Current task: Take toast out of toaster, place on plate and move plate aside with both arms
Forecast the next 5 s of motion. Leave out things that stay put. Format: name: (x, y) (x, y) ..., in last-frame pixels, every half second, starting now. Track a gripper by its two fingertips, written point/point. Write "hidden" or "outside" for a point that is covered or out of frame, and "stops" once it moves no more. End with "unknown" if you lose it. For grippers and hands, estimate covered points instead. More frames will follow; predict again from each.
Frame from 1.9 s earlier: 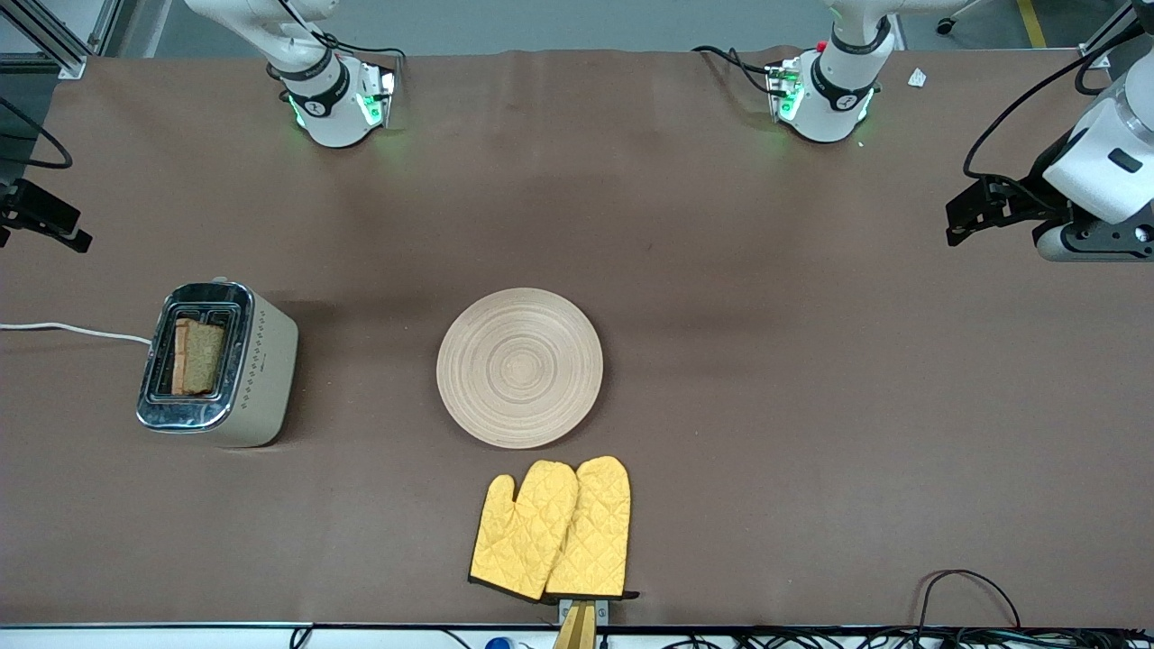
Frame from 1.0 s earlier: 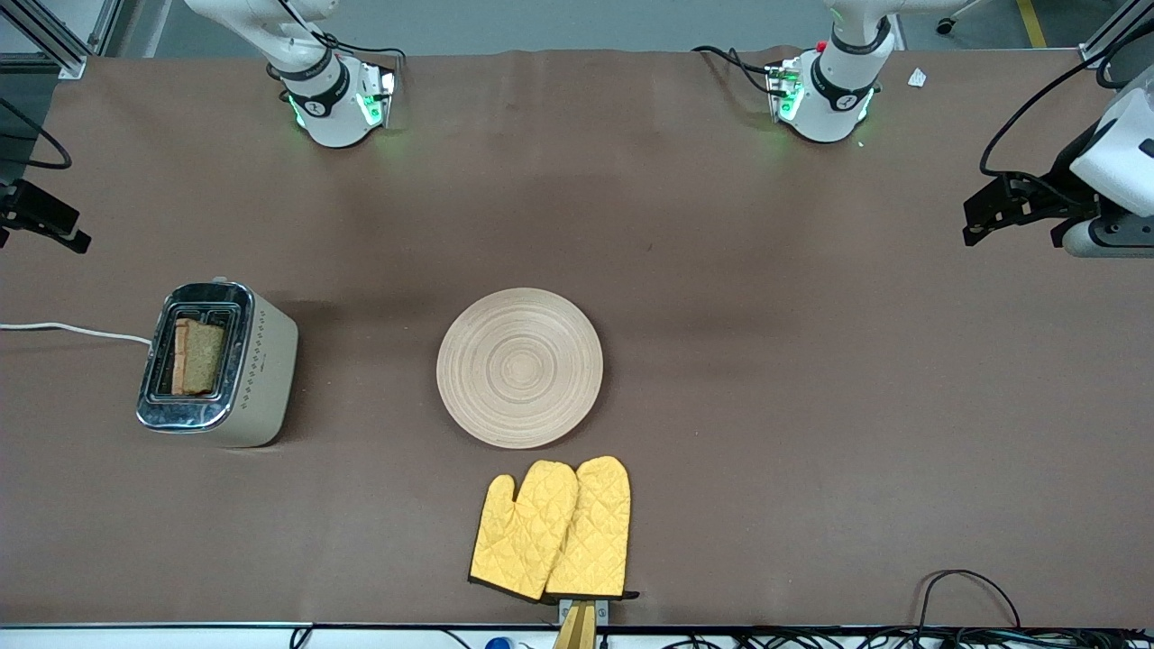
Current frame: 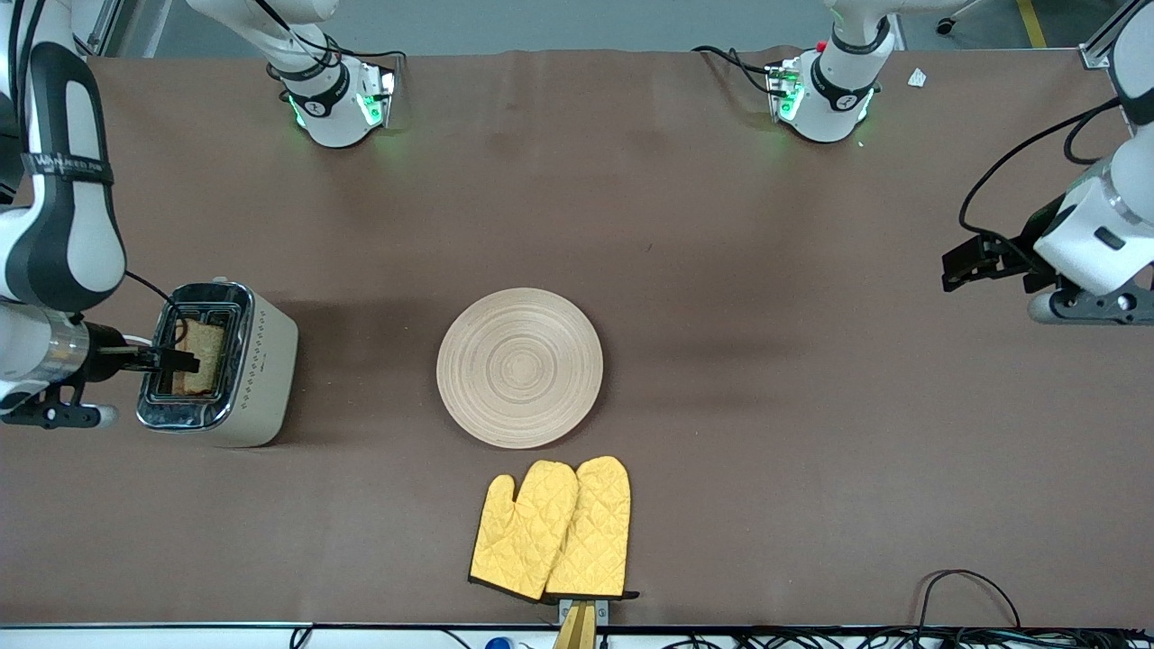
slice of toast: (202, 357) (202, 357) (196, 346) (217, 315) (381, 343) (471, 367) (512, 389) stops
robot's left gripper: (947, 285)/(1021, 287) (935, 298)/(1006, 299) (930, 307)/(1000, 309) (917, 315)/(984, 317) (855, 351)/(909, 353) (800, 372)/(841, 370) (764, 378)/(795, 370) (710, 368)/(735, 367) (637, 377)/(657, 381) (595, 374)/(610, 380) (596, 374)/(607, 379)
robot's right gripper: (139, 363)/(193, 366) (173, 367)/(194, 368) (175, 359)/(180, 359) (176, 311)/(180, 311) (399, 344)/(403, 344) (468, 368)/(475, 372) (488, 369)/(528, 391) (343, 398)/(398, 422) (127, 357)/(191, 374) (35, 265)/(108, 276) (31, 253)/(107, 259)

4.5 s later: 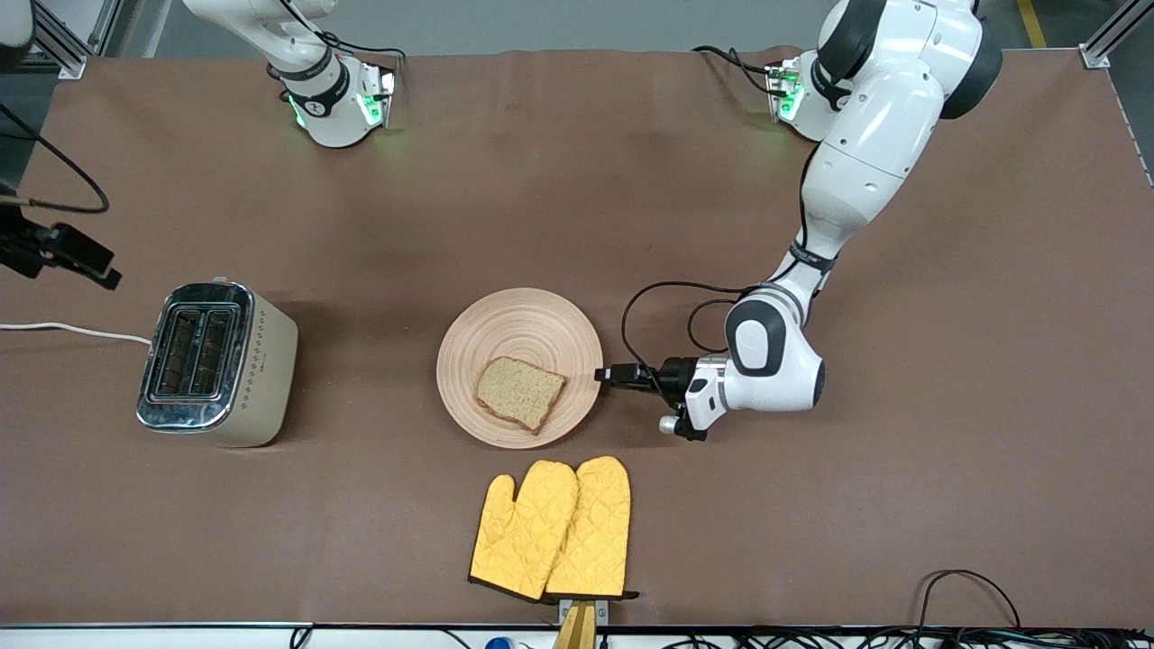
slice of toast: (519, 393) (519, 394) (519, 394) (519, 395) (523, 426) (611, 488) (776, 507) (834, 480) (867, 455) (866, 440) (857, 436)
round wooden plate: (519, 368) (519, 368) (518, 369) (517, 370) (520, 398) (605, 457) (765, 477) (826, 451) (860, 428) (860, 415) (851, 412)
robot's left gripper: (595, 374)/(611, 380) (597, 374)/(608, 379) (587, 367)/(596, 371) (584, 367)/(586, 368) (589, 386)/(591, 387) (677, 435)/(679, 436) (846, 449)/(847, 449) (907, 427)/(907, 427) (931, 403)/(932, 403) (925, 394)/(925, 394) (910, 392)/(910, 392)
robot's right gripper: (38, 270)/(111, 281) (32, 253)/(108, 259) (23, 253)/(100, 258) (10, 240)/(91, 244) (20, 240)/(98, 243) stops

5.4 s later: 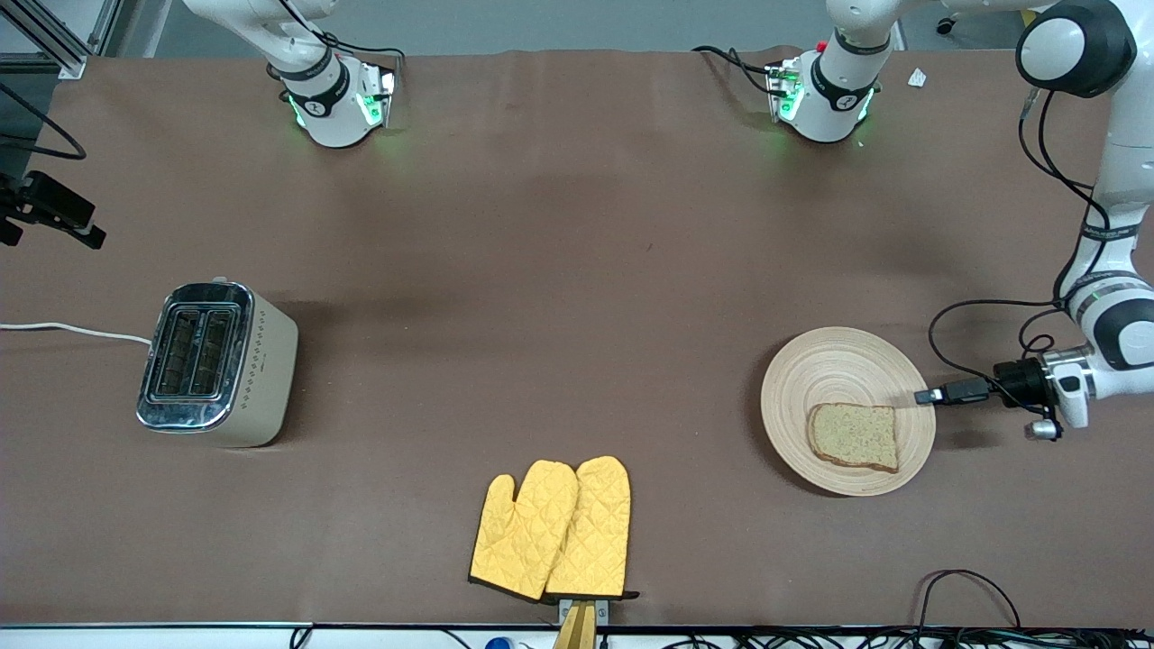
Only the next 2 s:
robot's left gripper: (918, 400)/(918, 402) (958, 432)/(966, 430) (956, 420)/(991, 418) (936, 382)/(997, 380) (971, 302)/(1043, 301)

